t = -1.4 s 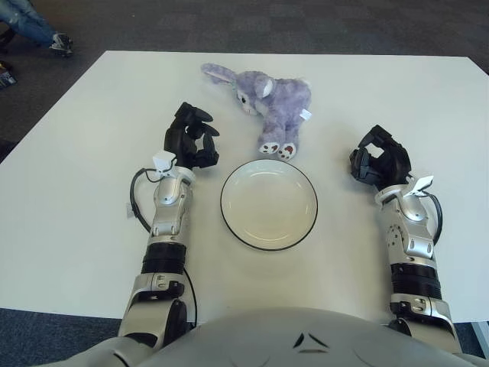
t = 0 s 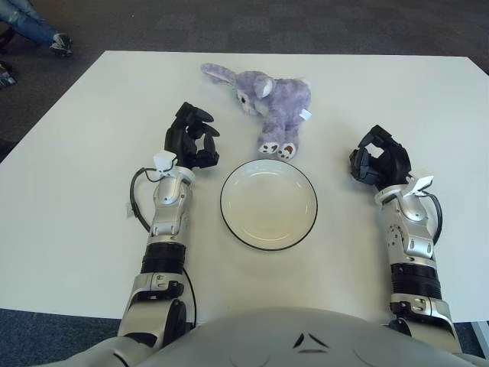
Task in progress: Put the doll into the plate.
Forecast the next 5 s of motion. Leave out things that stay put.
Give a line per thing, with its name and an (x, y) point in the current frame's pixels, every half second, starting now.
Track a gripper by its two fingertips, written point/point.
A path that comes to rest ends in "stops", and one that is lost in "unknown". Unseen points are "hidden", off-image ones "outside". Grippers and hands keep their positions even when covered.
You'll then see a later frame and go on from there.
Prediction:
left gripper: (207, 132)/(212, 120) (212, 137)/(214, 122) (216, 141)/(216, 125) (219, 141)/(213, 110) (221, 134)/(211, 87) (227, 130)/(219, 73) (232, 125)/(231, 62) (237, 121)/(243, 50) (240, 116)/(252, 46) (242, 117)/(262, 53) (243, 116)/(267, 56)

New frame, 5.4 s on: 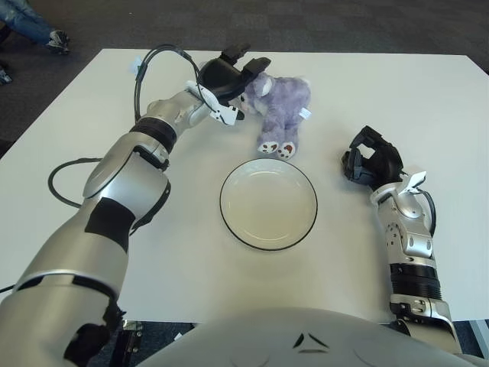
left gripper: (244, 116)/(270, 61) (249, 116)/(272, 68) (251, 116)/(273, 71) (254, 115)/(273, 74) (258, 116)/(273, 76) (259, 119)/(271, 78) (257, 120)/(270, 78) (254, 120)/(268, 78) (249, 119)/(268, 78) (247, 120)/(270, 78) (249, 123)/(274, 81)
right gripper: (354, 148)/(350, 148) (353, 149)/(349, 148) (353, 149)/(349, 149) (352, 150)/(348, 149) (351, 152)/(348, 151) (351, 154)/(347, 153) (351, 141)/(348, 138) (349, 126)/(348, 122) (344, 108)/(344, 104) (334, 93)/(336, 90) (326, 88)/(329, 87)

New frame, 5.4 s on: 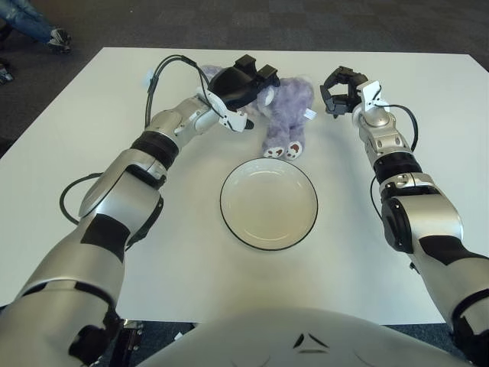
purple plush bunny: (275, 107) (272, 106) (269, 105) (265, 104) (265, 104) (265, 104) (265, 104) stops
left gripper: (253, 125)/(279, 84) (252, 124)/(275, 84) (251, 123)/(273, 83) (251, 122)/(273, 84) (251, 122)/(272, 84) (251, 123)/(272, 85) (251, 124)/(271, 87) (252, 125)/(271, 89) (254, 123)/(271, 89) (258, 120)/(269, 88) (262, 117)/(268, 86)
right gripper: (322, 86)/(325, 86) (309, 99)/(315, 91) (299, 111)/(306, 94) (299, 117)/(302, 93) (300, 119)/(303, 92) (302, 117)/(305, 88) (302, 114)/(307, 80) (299, 111)/(309, 71) (295, 112)/(304, 68) (292, 116)/(295, 71) (289, 119)/(285, 73)

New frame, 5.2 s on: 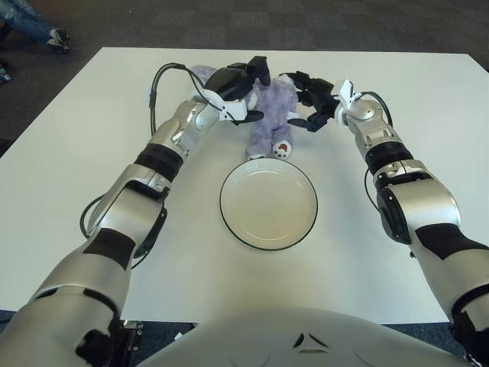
purple plush bunny: (263, 108) (263, 109) (263, 110) (266, 110) (268, 110) (269, 111) (274, 115) (275, 116) (278, 116) stops
cream plate with dark rim: (269, 204) (269, 205) (268, 205) (268, 206) (268, 206) (268, 206) (268, 211) (267, 214) stops
left gripper: (264, 115)/(267, 85) (263, 118)/(272, 83) (262, 119)/(275, 81) (260, 119)/(275, 81) (259, 119)/(274, 82) (244, 117)/(257, 80) (235, 107)/(247, 68) (235, 113)/(246, 74) (236, 112)/(247, 71) (241, 112)/(252, 70) (251, 116)/(264, 70)
right gripper: (287, 121)/(281, 74) (287, 123)/(281, 78) (288, 124)/(282, 81) (291, 118)/(289, 82) (295, 112)/(295, 83) (296, 112)/(298, 84) (300, 115)/(302, 88) (305, 115)/(306, 88) (310, 115)/(311, 89) (313, 116)/(314, 91) (313, 117)/(313, 93)

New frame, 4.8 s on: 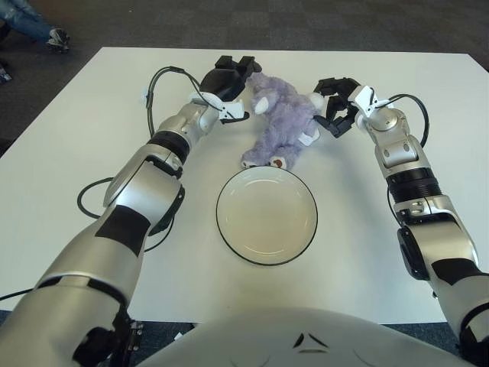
purple plush bunny: (280, 119) (280, 119) (280, 120) (280, 120) (280, 122) (280, 124) (279, 126) (278, 127) stops
cream plate with dark rim: (267, 216) (265, 218) (265, 219) (265, 220) (264, 222) (262, 226) (259, 232) (258, 235) stops
left gripper: (249, 115)/(261, 70) (253, 118)/(270, 70) (259, 121)/(275, 71) (265, 121)/(283, 73) (267, 122)/(288, 76) (266, 123)/(288, 81) (265, 123)/(286, 85) (264, 121)/(283, 88) (264, 120)/(280, 89) (264, 118)/(277, 87) (263, 115)/(274, 84)
right gripper: (313, 117)/(314, 93) (312, 117)/(312, 93) (311, 117)/(311, 93) (310, 118)/(310, 93) (310, 119)/(309, 95) stops

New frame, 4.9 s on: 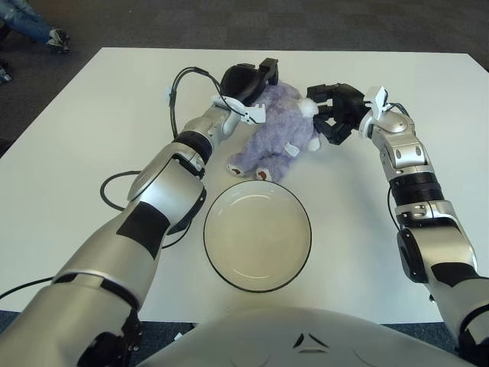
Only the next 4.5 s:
left gripper: (264, 115)/(275, 84) (261, 111)/(270, 83) (259, 106)/(267, 80) (259, 101)/(265, 78) (258, 96)/(263, 76) (255, 92)/(257, 73) (246, 89)/(245, 67) (237, 85)/(233, 61) (227, 96)/(224, 73) (217, 118)/(220, 96)

